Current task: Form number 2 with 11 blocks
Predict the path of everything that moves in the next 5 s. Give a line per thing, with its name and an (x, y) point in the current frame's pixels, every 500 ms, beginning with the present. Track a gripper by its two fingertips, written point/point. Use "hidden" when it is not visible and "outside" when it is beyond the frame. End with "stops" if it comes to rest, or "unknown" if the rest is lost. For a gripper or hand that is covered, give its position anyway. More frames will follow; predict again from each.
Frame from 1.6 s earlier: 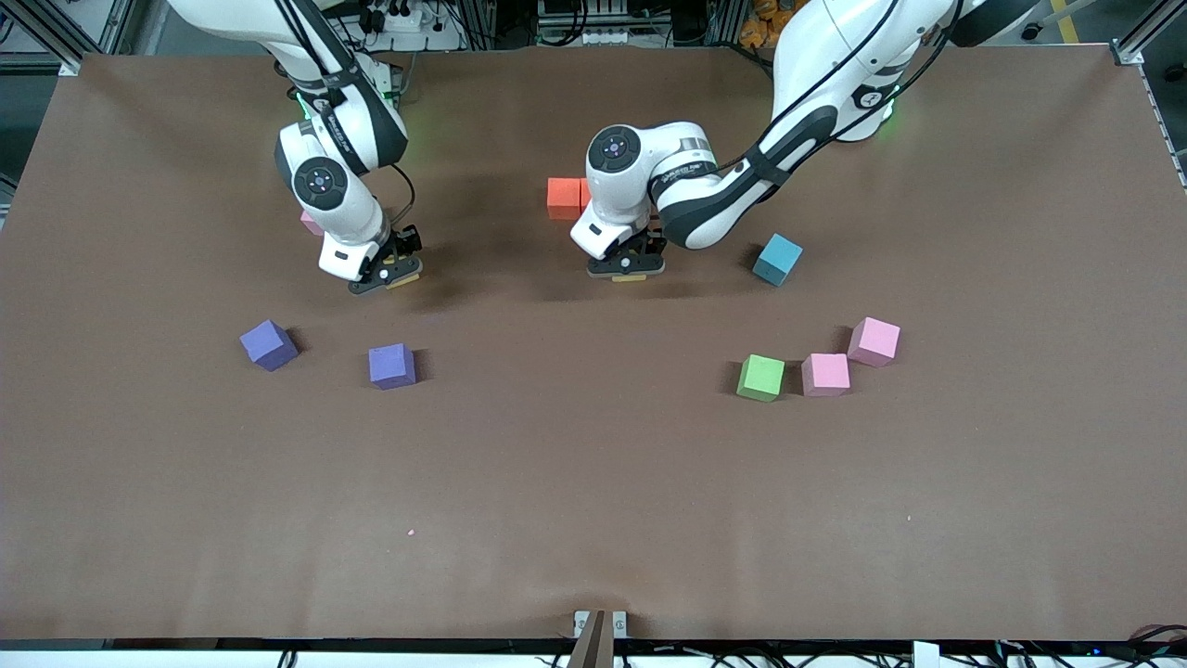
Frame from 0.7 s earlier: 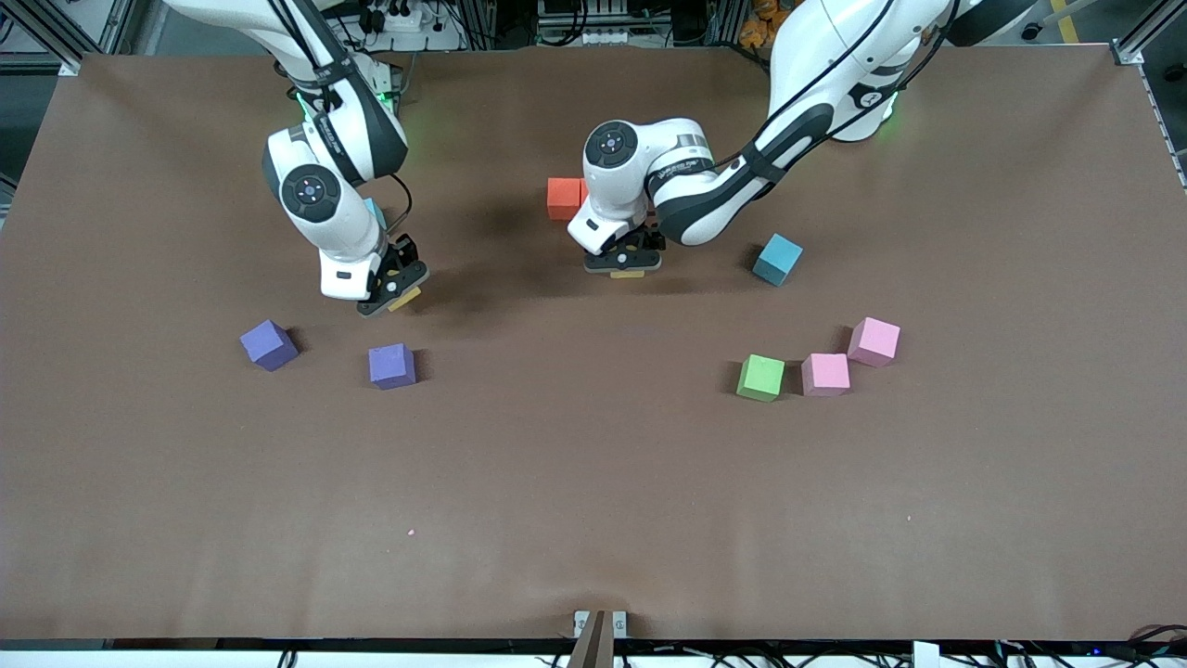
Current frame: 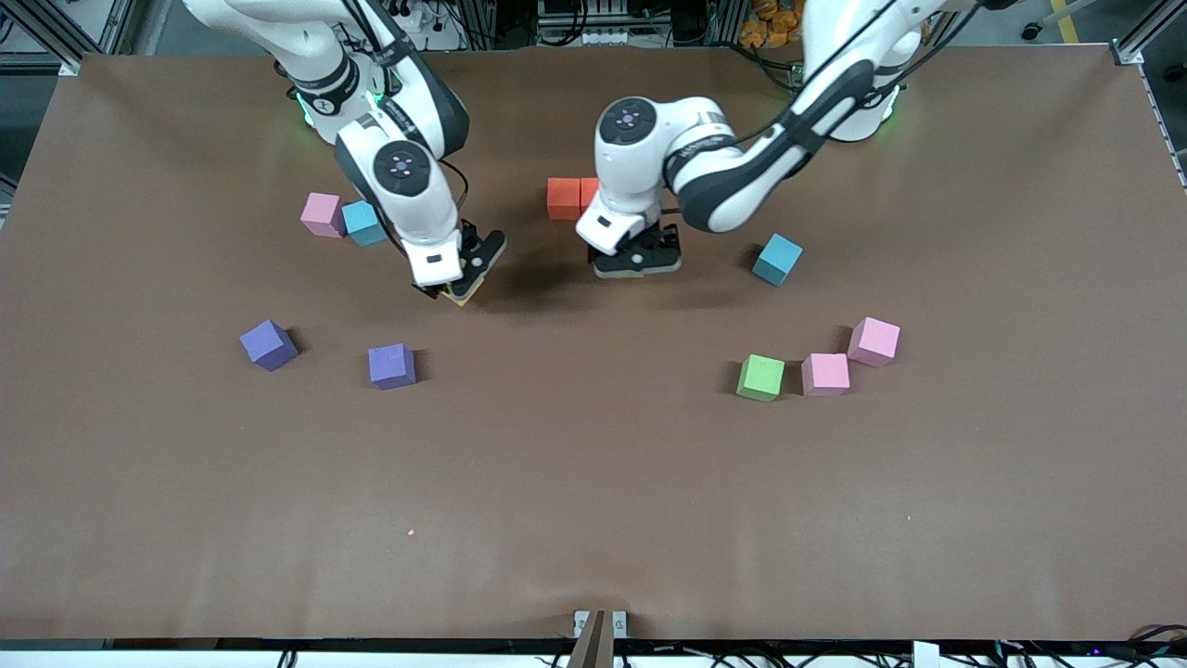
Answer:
yellow cube: (460, 280) (499, 279) (539, 279) (558, 274) (569, 267) (580, 265) (588, 263) (590, 263) stops
robot's left gripper: (609, 271)/(658, 266) (688, 334)/(736, 316) (764, 363)/(812, 338) (800, 371)/(851, 352) (815, 367)/(867, 360) (816, 366)/(867, 365) (812, 368)/(863, 367) (809, 371)/(859, 370) (810, 375)/(855, 374) stops
robot's right gripper: (444, 291)/(462, 267) (483, 292)/(496, 267) (535, 292)/(543, 267) (559, 280)/(562, 255) (566, 278)/(568, 253) (577, 277)/(579, 252) (586, 276)/(587, 251) (587, 276)/(588, 251) (589, 273)/(590, 248) stops

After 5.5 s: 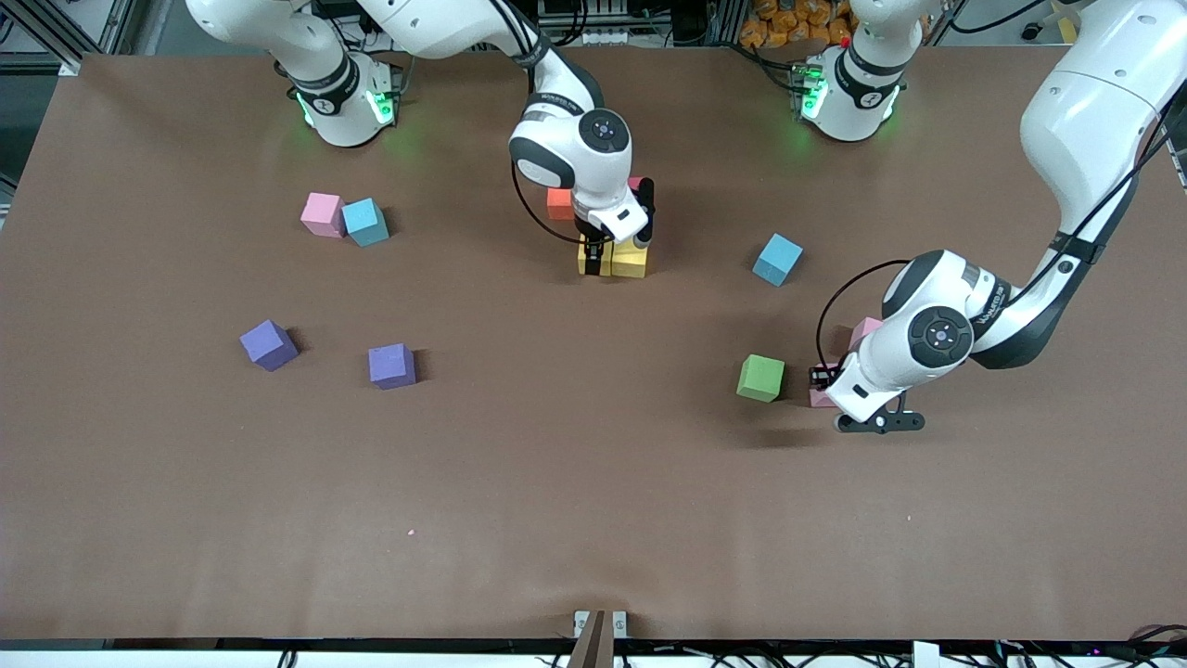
pink cube: (831, 386) (814, 388) (784, 384) (736, 361) (672, 318) (600, 260) (578, 253) (558, 245) (543, 244) stops
robot's left gripper: (821, 386)/(851, 385) (814, 391)/(843, 388) (775, 384)/(805, 378) (728, 363)/(757, 352) (649, 316)/(675, 300) (588, 263)/(607, 241) (558, 237)/(570, 212) (548, 242)/(557, 216) (538, 250)/(543, 224) stops
robot's right gripper: (591, 271)/(594, 237) (592, 275)/(595, 235) (588, 265)/(592, 224) (497, 265)/(516, 220) (364, 297)/(395, 251) (314, 315)/(355, 275) (308, 352)/(351, 319) (316, 370)/(361, 338) (325, 376)/(369, 348) (327, 374)/(371, 347) (337, 371)/(380, 346)

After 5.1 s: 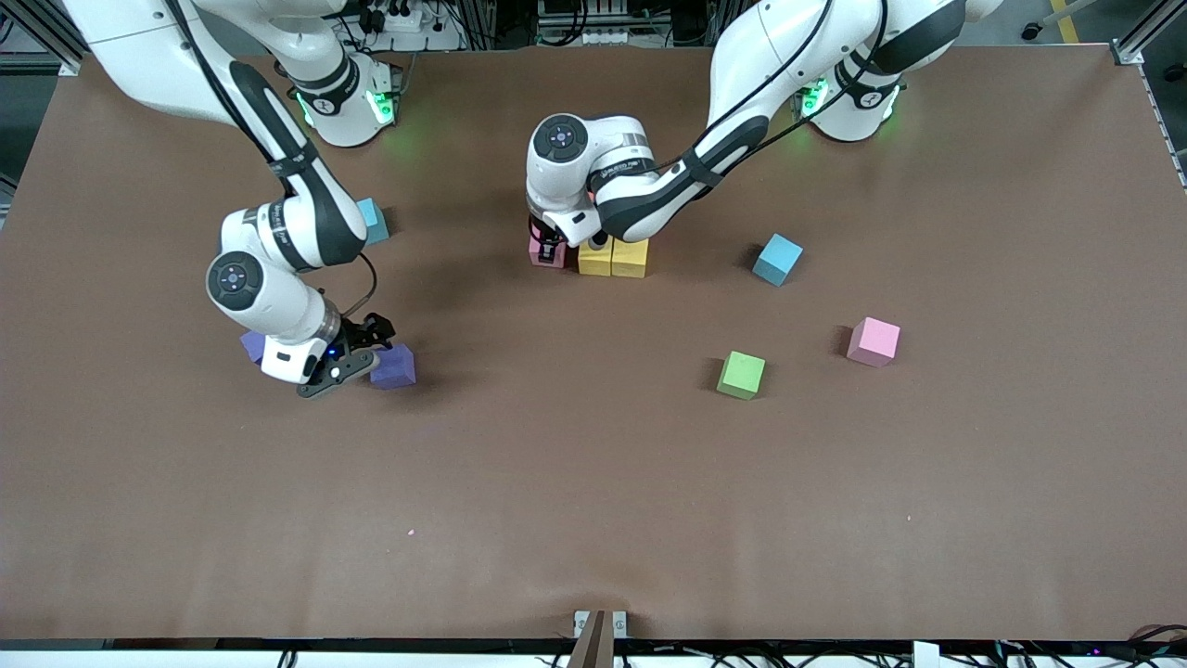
purple cube: (391, 366) (391, 366) (391, 366) (393, 366) (396, 366) (398, 367) (414, 362) (451, 349) (508, 323) (542, 300) (555, 289)
robot's left gripper: (546, 256)/(549, 231) (549, 257)/(552, 232) (554, 264)/(556, 239) (559, 263)/(561, 238) (563, 264)/(565, 238) (567, 273)/(570, 234) (559, 272)/(562, 229) (599, 305)/(600, 260) (680, 337)/(686, 287) (775, 368)/(788, 317) (824, 367)/(844, 318)
robot's right gripper: (341, 369)/(385, 346) (360, 366)/(405, 346) (363, 371)/(409, 354) (369, 372)/(412, 356) (378, 372)/(408, 360) (380, 375)/(408, 364) (392, 371)/(421, 361) (436, 352)/(465, 346) (495, 322)/(525, 322) (533, 291)/(562, 293) (541, 289)/(569, 292)

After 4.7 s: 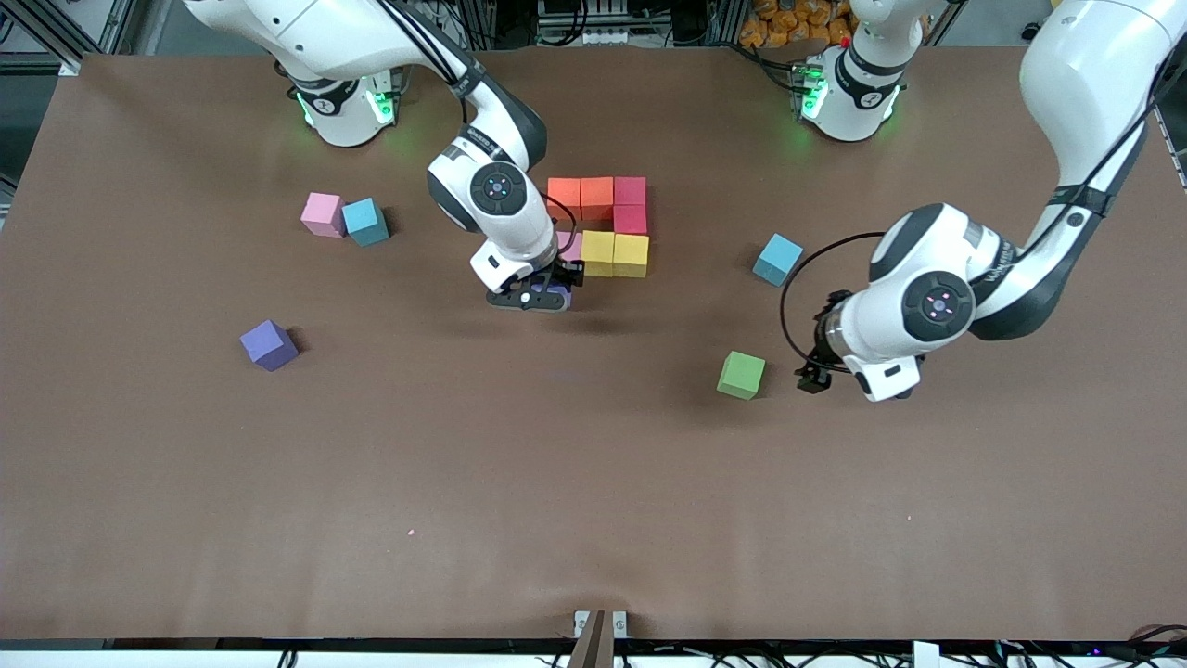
pink cube: hidden (874, 341) (874, 341) (874, 341) (874, 341) (874, 341) (873, 341) (872, 340) (873, 344) (866, 356) (824, 368)
robot's left gripper: (802, 373)/(819, 322) (850, 367)/(872, 318) (878, 367)/(901, 321) (877, 369)/(898, 324) (871, 370)/(889, 324) (871, 364)/(889, 319) (869, 359)/(888, 315) (869, 358)/(886, 318) (870, 355)/(882, 329) (869, 372)/(880, 344) (827, 384)/(838, 356)
robot's right gripper: (537, 287)/(567, 289) (547, 289)/(575, 291) (547, 289)/(575, 291) (548, 288)/(576, 290) (550, 286)/(578, 288) (549, 287)/(577, 289) (548, 288)/(576, 289) (547, 288)/(576, 289) (543, 287)/(578, 289) (538, 290)/(584, 293) (487, 299)/(539, 304)

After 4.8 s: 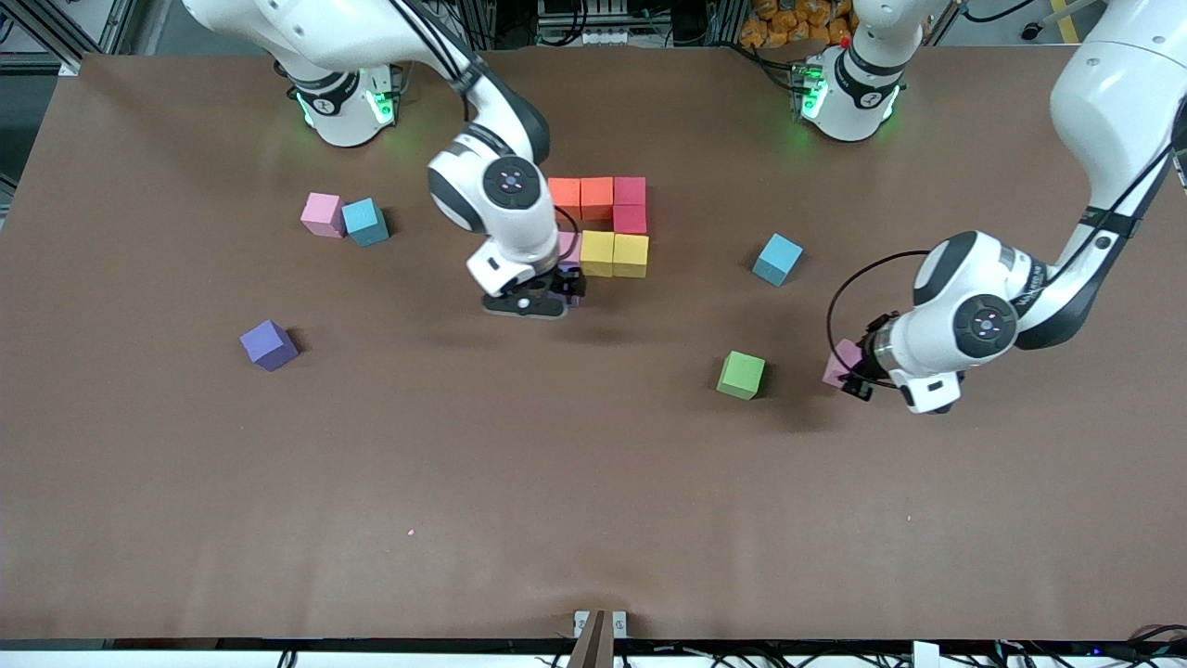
pink cube: (848, 366) (783, 371) (699, 362) (641, 356) hidden (584, 336) (576, 332) (566, 327) stops
robot's left gripper: (845, 380)/(855, 352) (782, 387)/(796, 360) (686, 370)/(708, 348) (626, 353)/(654, 339) (597, 350)/(626, 340) (573, 345)/(602, 338) (557, 338)/(587, 334) (548, 331)/(577, 328) stops
robot's right gripper: (515, 296)/(565, 301) (410, 312)/(465, 310) (282, 344)/(337, 329) (243, 354)/(293, 330) (223, 363)/(262, 327) (231, 357)/(268, 322) (234, 356)/(274, 326) (245, 362)/(284, 333) (255, 361)/(283, 340) (254, 366)/(277, 348) (281, 374)/(303, 352)

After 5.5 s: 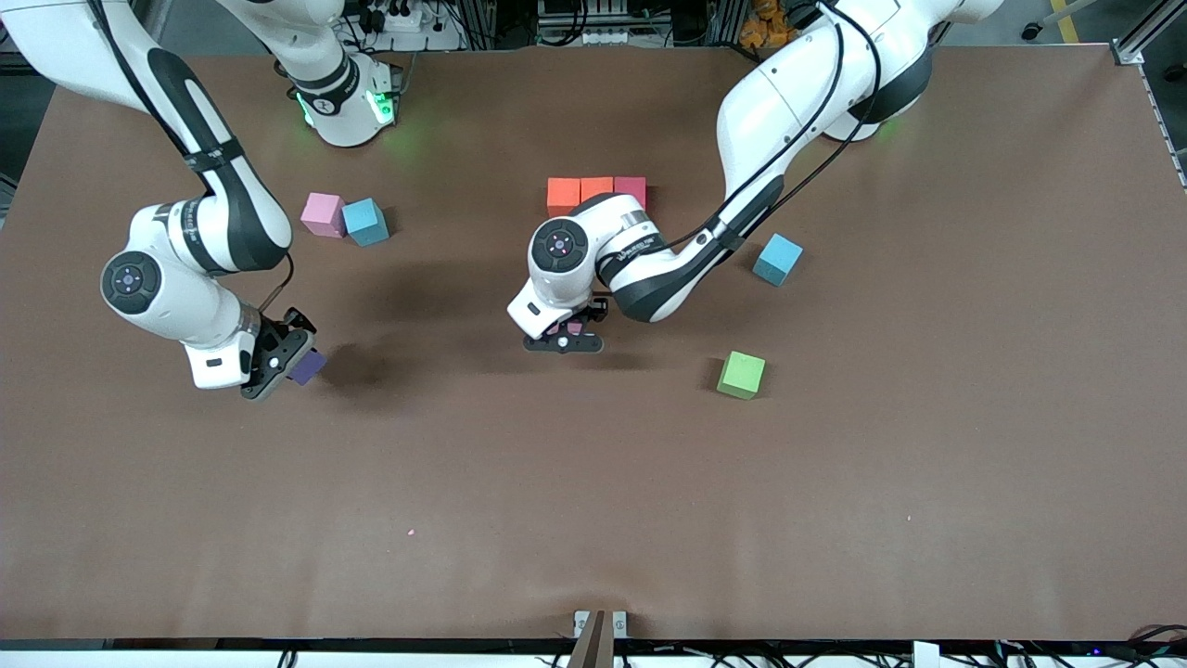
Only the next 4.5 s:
purple cube: (299, 360) (297, 359) (293, 357) (290, 356) (308, 361) (370, 359) (498, 333) (579, 312) (593, 315) (594, 318)
robot's left gripper: (552, 320)/(580, 321) (550, 317)/(579, 318) (549, 315)/(578, 317) (538, 311)/(585, 314) (539, 316)/(590, 314) (625, 351)/(680, 334) (734, 378)/(790, 354) (758, 394)/(812, 371) (734, 383)/(788, 378) (718, 371)/(770, 376)
robot's right gripper: (288, 374)/(309, 351) (286, 373)/(307, 349) (285, 371)/(304, 347) (279, 371)/(298, 346) (287, 377)/(305, 351) (354, 379)/(368, 350) (494, 350)/(500, 320) (586, 323)/(588, 295) (597, 325)/(598, 299) (602, 330)/(603, 304)

